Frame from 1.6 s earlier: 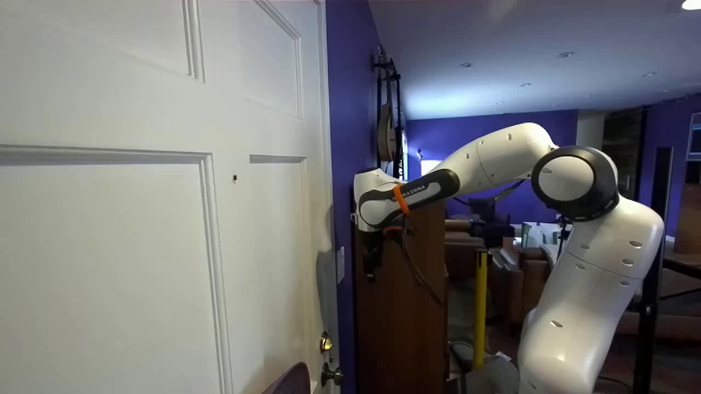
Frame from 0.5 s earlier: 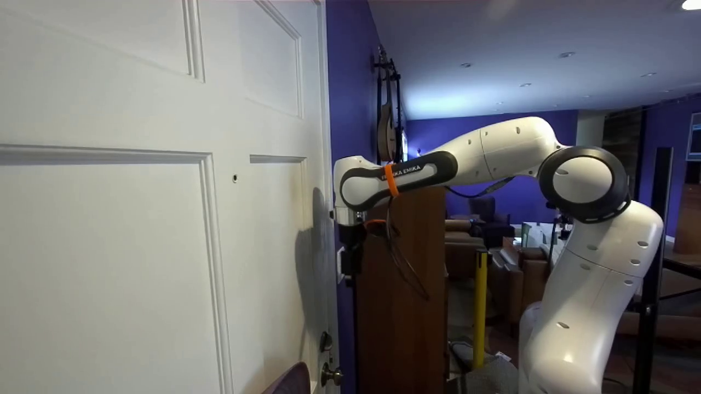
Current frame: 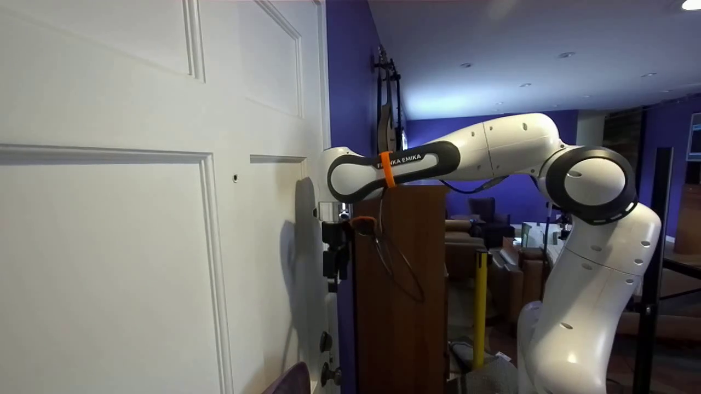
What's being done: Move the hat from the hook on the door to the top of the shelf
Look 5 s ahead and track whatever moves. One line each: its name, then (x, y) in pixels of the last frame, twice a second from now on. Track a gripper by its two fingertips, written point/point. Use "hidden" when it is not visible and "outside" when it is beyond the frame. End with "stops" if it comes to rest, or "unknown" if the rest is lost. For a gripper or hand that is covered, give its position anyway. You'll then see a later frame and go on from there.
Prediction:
gripper: (344, 279)/(334, 291) (344, 279)/(334, 291) (341, 295)/(332, 310) (332, 331)/(321, 351) (309, 356)/(295, 379) (307, 366)/(293, 391) (298, 391)/outside outside outside outside outside

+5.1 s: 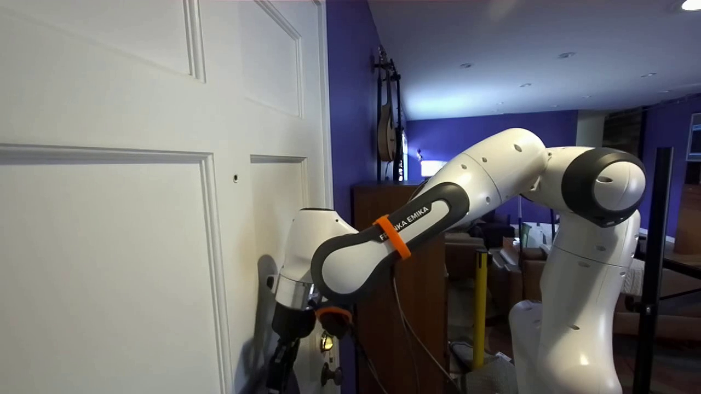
gripper: (280, 387)/outside (299, 366)/(287, 392) (318, 379)/outside (305, 389)/outside outside outside outside outside outside outside outside

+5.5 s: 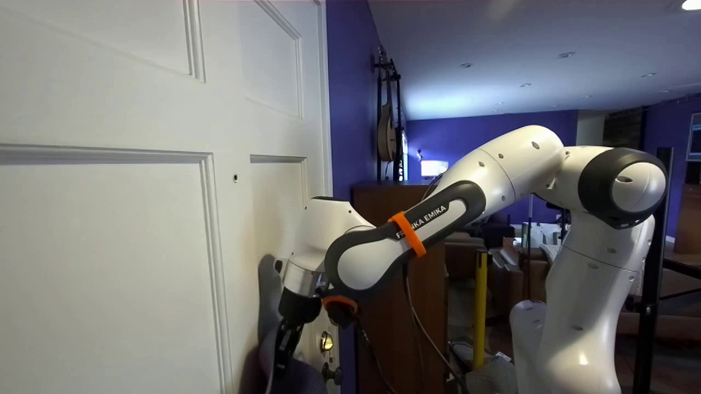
purple wide-brimmed hat: (289, 384) (294, 373) (295, 360) (296, 351) (297, 343) (299, 343) (308, 340) (355, 320) (371, 287) (372, 285) (388, 247)
gripper: (280, 371)/(279, 374) (290, 337)/(289, 339) (303, 309)/(302, 311) (304, 308)/(302, 310) (316, 285)/(314, 286) (319, 287)/(318, 287) (328, 291)/(326, 292) (362, 270)/(360, 271) (381, 246)/(379, 247) (382, 245)/(380, 246) (402, 213)/(400, 214)

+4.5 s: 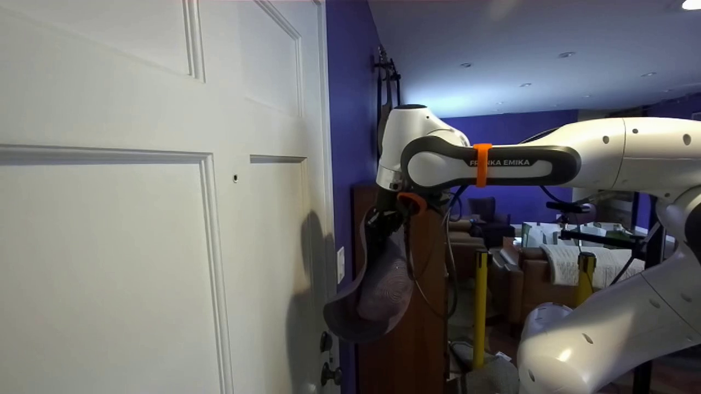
purple wide-brimmed hat: (372, 285) (389, 245) (399, 219) (404, 209) (416, 183) (418, 171) (418, 170) (416, 168) (414, 165) (419, 166) (422, 169)
gripper: (383, 244)/(381, 245) (403, 211)/(401, 211) (413, 189)/(411, 189) (414, 186)/(412, 186) (429, 158)/(427, 158) (429, 152)/(427, 151) (432, 151)/(430, 150) (427, 149)/(425, 148) (433, 150)/(431, 149) (437, 155)/(436, 154) (438, 158)/(437, 157)

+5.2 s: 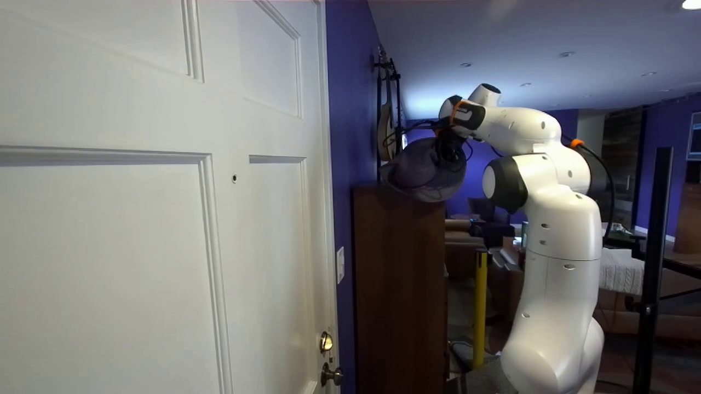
purple wide-brimmed hat: (424, 171) (423, 170) (422, 168) (420, 167) (413, 167) (410, 167) (409, 166) (413, 168) stops
gripper: (438, 164)/(438, 163) (436, 169)/(436, 168) (439, 169)/(439, 168) (434, 169)/(434, 168) (426, 170)/(426, 169) (426, 172)/(424, 165) (425, 167)/(421, 152) (431, 170)/(428, 155) (430, 172)/(431, 159) (424, 161)/(427, 149) (431, 155)/(427, 142)

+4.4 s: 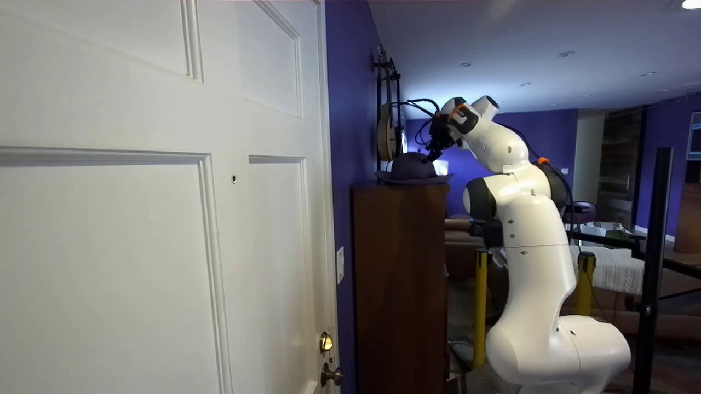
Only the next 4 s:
gripper: (424, 163)/(428, 151) (428, 157)/(426, 144) (439, 150)/(429, 136) (438, 154)/(421, 143) (433, 150)/(411, 142) (431, 140)/(407, 138) (418, 123)/(396, 122) stops

